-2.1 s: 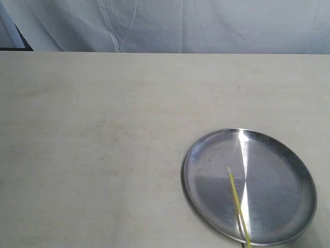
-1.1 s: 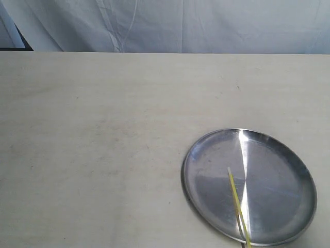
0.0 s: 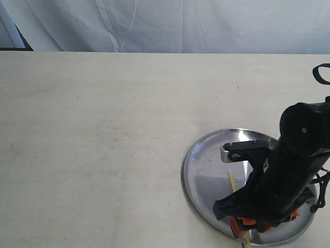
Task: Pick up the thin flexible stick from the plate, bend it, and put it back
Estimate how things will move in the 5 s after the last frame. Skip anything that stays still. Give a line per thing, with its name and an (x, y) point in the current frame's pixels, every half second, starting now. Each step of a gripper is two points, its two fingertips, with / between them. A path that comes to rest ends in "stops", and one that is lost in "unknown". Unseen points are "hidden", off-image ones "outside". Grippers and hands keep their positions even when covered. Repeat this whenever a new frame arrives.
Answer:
thin yellow glow stick: (239, 209) (238, 208) (238, 206) (240, 182) (243, 163) (251, 164) (245, 167) (216, 161) (193, 164) (187, 162) (187, 151)
robot's left gripper: outside outside outside outside outside outside (29, 144)/(29, 144) (63, 74)/(63, 74) (141, 130)/(146, 114) (172, 103)/(187, 90) (209, 96)/(210, 96)
robot's right gripper: (232, 234)/(257, 229) (234, 240)/(253, 236) (241, 230)/(244, 230) (237, 187)/(240, 186) (238, 187)/(241, 186) (240, 192)/(242, 191) (239, 205)/(241, 203) (202, 204)/(204, 202) (182, 198)/(183, 196) (174, 201)/(176, 199) (174, 182)/(176, 181)

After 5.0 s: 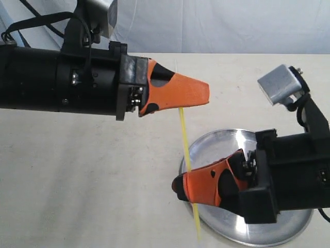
thin yellow glow stick: (187, 151) (190, 137) (201, 142) (213, 146) (233, 149) (251, 129) (239, 129) (243, 126) (233, 127) (230, 130) (240, 136)
robot's left gripper: (209, 96)/(210, 96) (215, 89)/(216, 89) (211, 88)/(212, 88) (238, 63)/(239, 63) (253, 133)/(255, 134) (293, 54)/(295, 54) (247, 99)/(248, 100) (274, 57)/(276, 58) (255, 95)/(257, 95) (230, 119)/(231, 120) (264, 73)/(266, 74)
robot's right gripper: (174, 182)/(176, 181) (173, 197)/(191, 187) (178, 197)/(179, 196) (207, 187)/(208, 185) (207, 176)/(208, 174) (227, 184)/(228, 183) (238, 171)/(239, 170) (211, 192)/(212, 190) (258, 180)/(259, 179) (223, 147)/(224, 147) (219, 197)/(220, 197)

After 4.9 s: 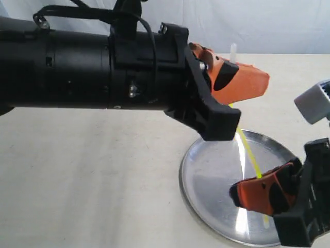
thin yellow glow stick: (242, 137) (229, 132) (244, 142) (250, 136) (255, 130) (255, 132) (254, 149) (254, 155) (269, 127) (237, 132) (266, 122)
robot's left gripper: (264, 82)/(265, 83) (226, 98)/(227, 98) (244, 96)/(246, 97) (236, 70)/(254, 83) (247, 82)/(248, 83) (279, 80)/(281, 82) (268, 83)/(271, 86) (268, 71)/(269, 72) (252, 72)/(254, 73) (306, 23)/(308, 24) (274, 98)/(275, 100)
robot's right gripper: (237, 193)/(238, 192) (202, 160)/(202, 159) (254, 186)/(255, 185) (238, 191)/(239, 190) (252, 172)/(252, 171) (250, 172)/(250, 171) (247, 211)/(247, 210) (251, 221)/(252, 220) (272, 174)/(273, 173) (251, 190)/(252, 190) (288, 142)/(288, 141)

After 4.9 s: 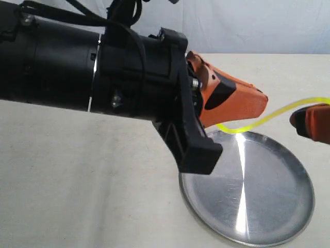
thin yellow glow stick: (268, 118) (260, 138) (290, 130) (278, 158) (258, 160) (247, 173) (240, 185) (243, 186) stops
robot's left gripper: (266, 106)/(267, 108) (267, 60)/(268, 61) (245, 34)/(274, 63) (203, 2)/(220, 22) (170, 63)/(178, 75) (170, 63)/(178, 75) (171, 57)/(179, 69) (168, 47)/(176, 57) outside stops
robot's right gripper: (291, 124)/(292, 124) (274, 186)/(274, 185) (307, 176)/(308, 176) (297, 199)/(298, 198) (277, 192)/(278, 191) (263, 200)/(264, 199) (248, 201)/(267, 187) (289, 153)/(289, 153) outside outside outside

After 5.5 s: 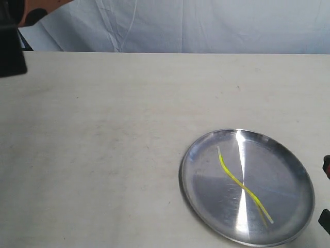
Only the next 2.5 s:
robot's left gripper: outside outside (24, 18)/(25, 19) outside outside outside

